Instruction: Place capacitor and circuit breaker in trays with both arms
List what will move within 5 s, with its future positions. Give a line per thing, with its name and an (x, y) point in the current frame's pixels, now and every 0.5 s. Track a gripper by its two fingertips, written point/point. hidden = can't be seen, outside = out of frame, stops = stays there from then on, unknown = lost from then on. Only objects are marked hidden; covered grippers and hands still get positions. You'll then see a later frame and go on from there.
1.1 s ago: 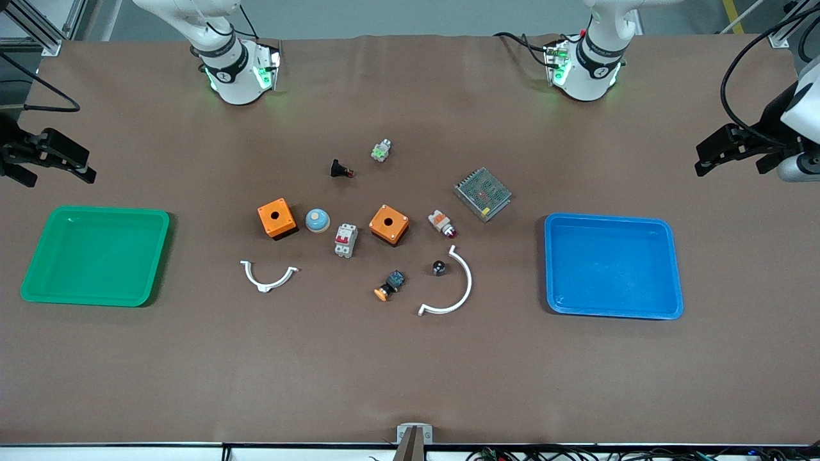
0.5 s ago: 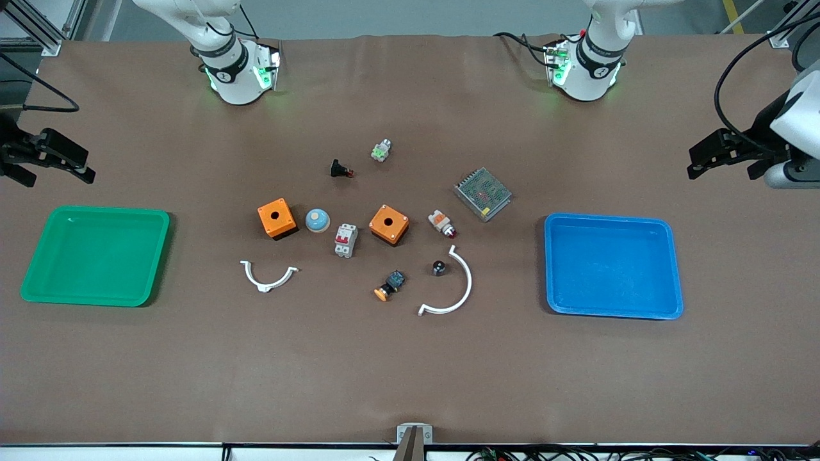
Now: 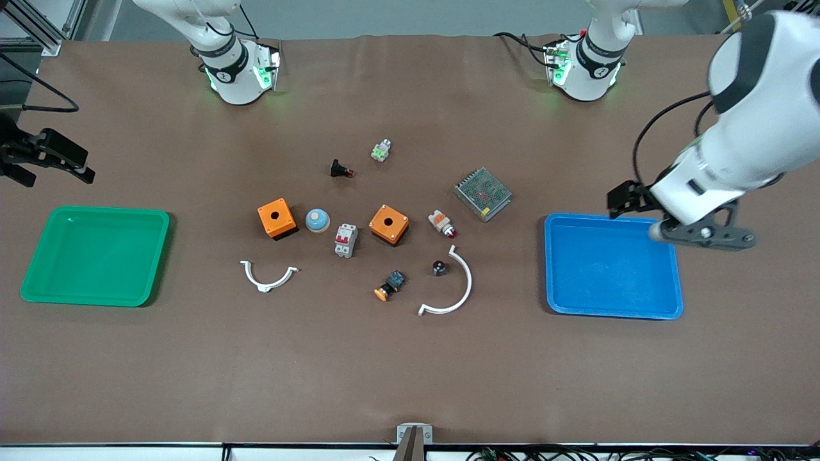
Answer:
white and red circuit breaker: (346, 241) (346, 241) (346, 241) (346, 241) (346, 241) (346, 241) (346, 241) (346, 241) (346, 241) (345, 241) (303, 240)
robot's left gripper: (614, 215)/(663, 221) (536, 243)/(581, 244) (468, 264)/(508, 264) (438, 274)/(474, 271) (432, 271)/(460, 268) (429, 265)/(451, 261) (426, 270)/(447, 267) (430, 270)/(444, 268) (432, 276)/(444, 274) (498, 304)/(512, 300) (583, 306)/(596, 301)
robot's right gripper: (37, 182)/(91, 179) (44, 184)/(99, 179) (163, 186)/(213, 180) (286, 202)/(327, 199) (317, 236)/(352, 236) (318, 242)/(352, 242) (323, 239)/(357, 239) (328, 239)/(356, 240) (335, 240)/(350, 240) (335, 239)/(349, 239) (297, 235)/(314, 236)

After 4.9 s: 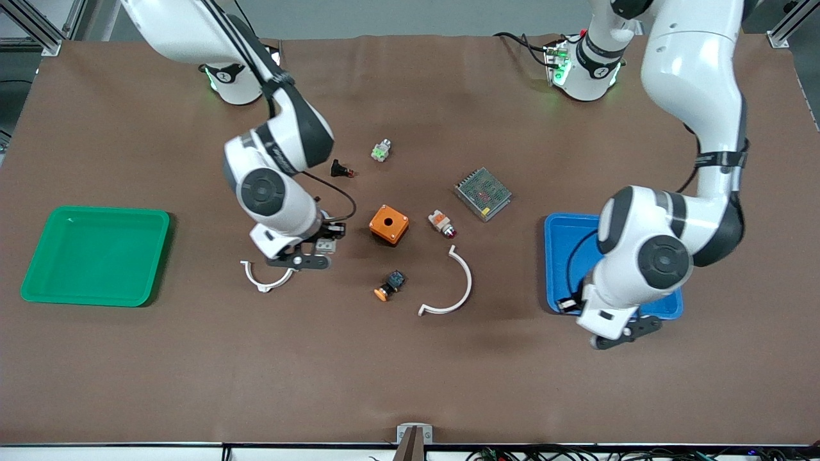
white and red circuit breaker: (328, 238) (230, 246) (130, 259) (87, 266) (77, 270) (84, 268) (91, 266) stops
robot's left gripper: (566, 307)/(579, 302) (606, 293)/(618, 287) (604, 280)/(615, 274) (608, 275)/(618, 270) (614, 274)/(625, 268) (614, 282)/(644, 267) (677, 285)/(717, 272) (724, 237)/(775, 230) (721, 187)/(776, 183) (712, 172)/(768, 169) (706, 166)/(761, 163)
robot's right gripper: (316, 236)/(332, 236) (210, 247)/(227, 248) (106, 261)/(123, 262) (67, 269)/(83, 269) (53, 275)/(70, 275) (59, 277)/(74, 277) (77, 268)/(91, 268) (55, 265)/(88, 265) (23, 228)/(67, 229) (52, 186)/(102, 190) (30, 164)/(83, 168)

